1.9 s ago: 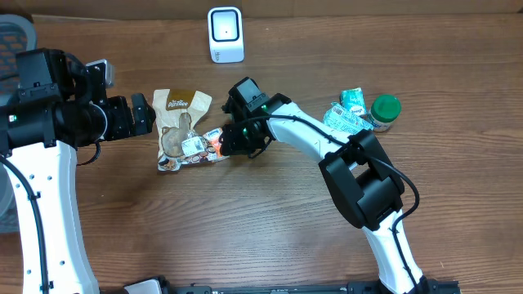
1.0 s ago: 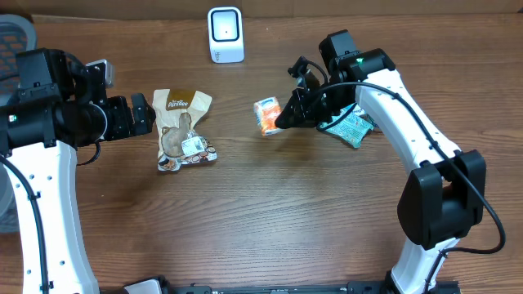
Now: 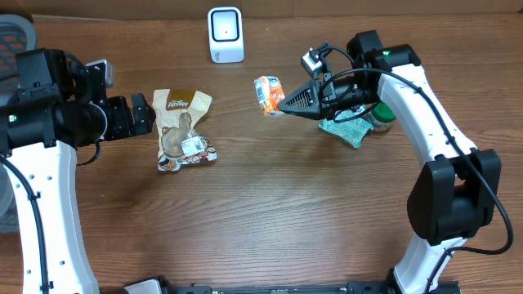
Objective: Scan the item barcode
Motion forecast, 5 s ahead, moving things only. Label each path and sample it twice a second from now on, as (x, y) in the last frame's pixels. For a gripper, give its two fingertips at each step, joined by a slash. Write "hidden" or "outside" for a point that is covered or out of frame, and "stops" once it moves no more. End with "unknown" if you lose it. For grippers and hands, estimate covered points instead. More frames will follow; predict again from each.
small orange tissue pack: (270, 96) (270, 99) (276, 74) (282, 40) hidden (235, 17) (233, 22) (239, 29) (267, 37) (294, 45) (330, 76)
robot's right gripper: (281, 109)/(281, 109) (282, 112)/(282, 112) (288, 97)/(288, 97) (280, 12)/(280, 12) (251, 4)/(251, 4) (245, 24)/(245, 24) (242, 27)/(242, 27) (239, 29)/(239, 29) (243, 25)/(243, 25) (288, 26)/(288, 26) (349, 94)/(349, 94)

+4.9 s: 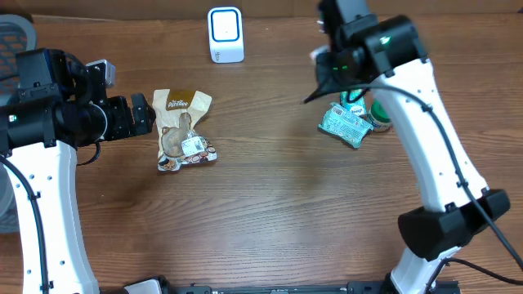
small orange tissue pack: (324, 59) (347, 124) (336, 154) (336, 154) hidden hidden hidden hidden hidden (336, 154) (336, 154)
beige and brown snack pouch: (182, 131) (182, 131) (182, 131) (182, 131) (182, 131) (182, 131) (189, 131) (199, 132) (217, 136) (235, 140) (242, 142)
robot's right gripper: (338, 82)/(338, 82) (355, 116)/(357, 116) (351, 116)/(369, 117) (332, 96)/(358, 99) (264, 98)/(286, 101) (201, 138)/(225, 135) (201, 152)/(209, 151) (233, 156)/(233, 156) (265, 164)/(274, 161) (277, 148)/(296, 144) (264, 138)/(276, 136)

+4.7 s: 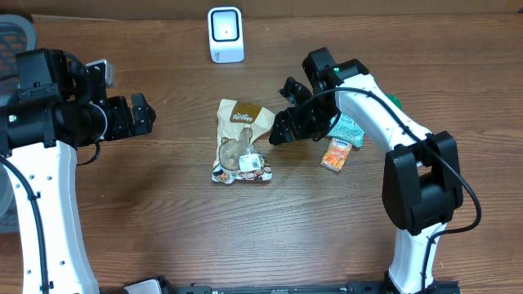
beige and brown snack pouch: (242, 142) (242, 142) (242, 142) (242, 142) (244, 140) (252, 128) (257, 128) (262, 127) (267, 127) (262, 137) (262, 137)
robot's right gripper: (273, 142)/(294, 137) (250, 145)/(261, 144) (260, 134)/(276, 130) (221, 144)/(237, 138) (209, 175)/(225, 171) (272, 153)/(288, 149) (291, 98)/(312, 95) (271, 71)/(302, 68) (249, 110)/(276, 100) (252, 109)/(282, 96) (277, 123)/(285, 121)

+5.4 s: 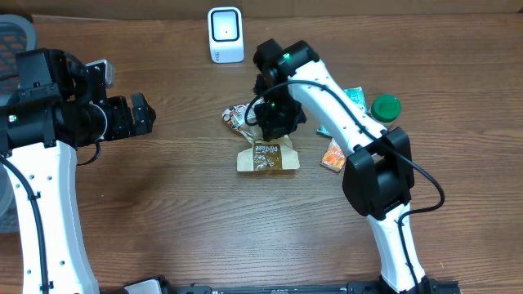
robot's left gripper: (111, 123)/(154, 114) (111, 123)/(154, 114) (111, 123)/(154, 114) (111, 123)/(154, 114) (111, 123)/(154, 114) (109, 117)/(152, 108) (120, 102)/(139, 96) (207, 115)/(208, 115) (247, 118)/(247, 118) (255, 119)/(255, 119) (253, 123)/(253, 123)
robot's right gripper: (268, 139)/(274, 137) (259, 158)/(268, 157) (252, 156)/(271, 151) (294, 109)/(322, 110) (286, 126)/(311, 128) (280, 131)/(302, 133) (276, 130)/(297, 134) stops

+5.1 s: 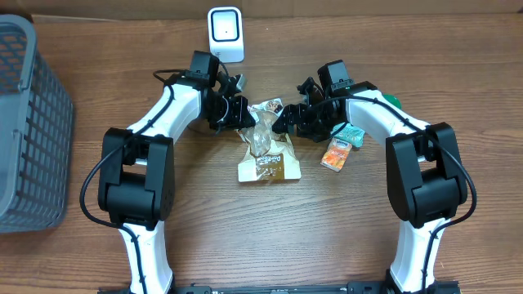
beige and brown snack pouch: (266, 141) (260, 143) (250, 144) (252, 141) (253, 139) (255, 127) (254, 110) (251, 106) (250, 115) (246, 128) (244, 137)
robot's left gripper: (251, 123)/(252, 123) (251, 123)/(251, 123) (248, 121)/(248, 121) (247, 120)/(247, 120) (207, 109)/(208, 109) (141, 81)/(153, 76) (105, 92)/(144, 76) (83, 96)/(122, 76) (83, 96)/(121, 77) (88, 95)/(125, 75) (145, 86)/(145, 86)
robot's right gripper: (275, 131)/(297, 135) (266, 141)/(286, 149) (254, 153)/(262, 157) (263, 150)/(263, 150) (267, 147)/(267, 147) (269, 137)/(269, 137) (262, 121)/(262, 121) (275, 117)/(275, 117) (263, 119)/(263, 119) (252, 127)/(252, 127) (251, 149)/(267, 150)

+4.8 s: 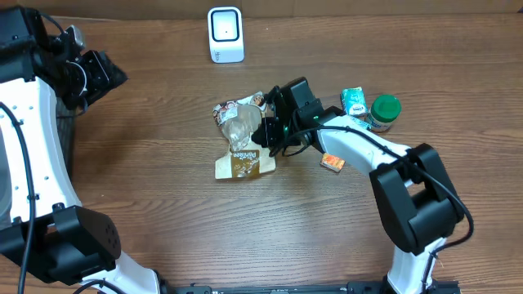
beige and brown snack pouch: (244, 136) (243, 140) (242, 142) (244, 144) (244, 146) (250, 144) (266, 139) (283, 111) hidden hidden hidden
robot's left gripper: (114, 87)/(126, 79) (188, 88)/(188, 88) (225, 103)/(225, 103) (230, 118)/(230, 118) (227, 121)/(227, 121) (184, 106)/(184, 106) (109, 106)/(130, 95) (102, 110)/(136, 91) stops
robot's right gripper: (255, 141)/(257, 141) (259, 134)/(274, 136) (253, 136)/(266, 139) (251, 134)/(263, 138) (253, 136)/(254, 136) (252, 137)/(253, 137) (273, 126)/(274, 125) (287, 123)/(288, 122) (292, 36)/(294, 35) (281, 4)/(283, 2) (253, 9)/(254, 7)

